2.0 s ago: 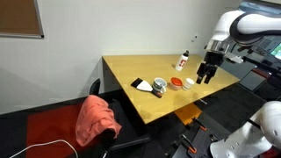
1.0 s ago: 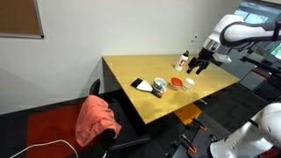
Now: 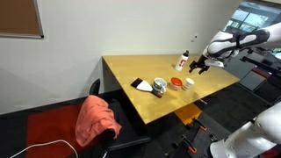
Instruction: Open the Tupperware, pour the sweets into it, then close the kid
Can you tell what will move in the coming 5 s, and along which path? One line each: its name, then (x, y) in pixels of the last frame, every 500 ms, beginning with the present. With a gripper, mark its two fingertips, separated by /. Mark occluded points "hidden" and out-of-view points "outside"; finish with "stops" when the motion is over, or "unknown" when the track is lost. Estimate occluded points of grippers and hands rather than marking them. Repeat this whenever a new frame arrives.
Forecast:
gripper: (199, 73)/(190, 72) (198, 73)/(189, 72) (194, 75)/(186, 73) (192, 77)/(184, 76) (192, 78)/(184, 77) (189, 81)/(183, 80) (186, 81)/(181, 80) (185, 82)/(181, 81) (184, 83)/(180, 82) (183, 82)/(181, 82) (182, 80)/(180, 80)

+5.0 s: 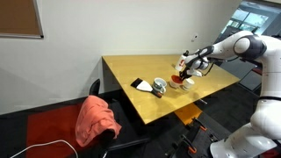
red plastic lid: (177, 79) (177, 77) (176, 78) (176, 78) (175, 77) (174, 77) (173, 72) (169, 68) (167, 67) (160, 68) (159, 70)
gripper: (182, 80)/(180, 80) (182, 78)/(180, 78) (182, 79)/(180, 78) (182, 79)/(179, 78) (181, 78)/(179, 78) (180, 78)/(178, 78) (179, 75)/(177, 74) (173, 69)/(171, 68) (172, 69)/(170, 68) (165, 70)/(163, 69) (164, 72)/(162, 71)

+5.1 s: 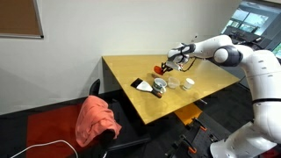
red plastic lid: (159, 70) (158, 75) (157, 79) stops
gripper: (164, 72)/(162, 72) (165, 73)/(161, 71) (168, 70)/(160, 67) (174, 69)/(168, 68) (177, 71)/(171, 72) (175, 72)/(169, 72) (169, 75)/(164, 77) (168, 78)/(163, 81) (165, 80)/(161, 82) (162, 82)/(162, 82) (162, 79)/(162, 80)

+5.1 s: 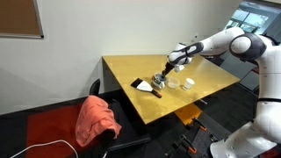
white patterned mug: (159, 80) (167, 77) (174, 73) (181, 70) (181, 71) (181, 68) (181, 69) (180, 71) hidden hidden (183, 72)
gripper: (163, 77)/(163, 77) (170, 70)/(170, 70) (181, 67)/(180, 67) (184, 65)/(183, 66) (184, 66)/(183, 67) (184, 62)/(184, 63) (183, 61)/(183, 62) (183, 65)/(182, 66) (183, 67)/(183, 67) stops

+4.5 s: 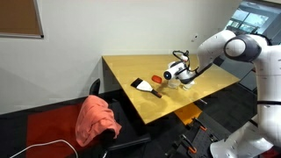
white patterned mug: hidden (183, 72) (183, 72) (184, 73) (184, 73) (184, 72) hidden hidden hidden (165, 72) (164, 73)
gripper: (182, 69)/(181, 70) (183, 67)/(183, 68) (184, 68)/(183, 69) (184, 68)/(184, 69) (184, 68)/(184, 69) (184, 67)/(184, 68) (183, 66)/(183, 67) (180, 64)/(180, 65) (175, 63)/(175, 64) (169, 65)/(169, 66) (167, 68)/(167, 69)

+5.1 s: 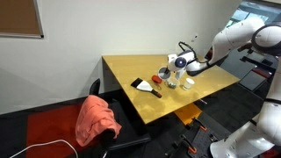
white patterned mug: (164, 74) (160, 79) (159, 80) (158, 82) (159, 80) (158, 82) stops
gripper: (167, 69)/(167, 69) (164, 74)/(163, 75) (163, 78)/(163, 78) (162, 78)/(161, 79) (163, 77)/(162, 77) (162, 78)/(162, 79) (161, 80)/(161, 80) (162, 76)/(159, 78) (166, 68)/(162, 72) (168, 67)/(166, 73) (169, 67)/(166, 73)

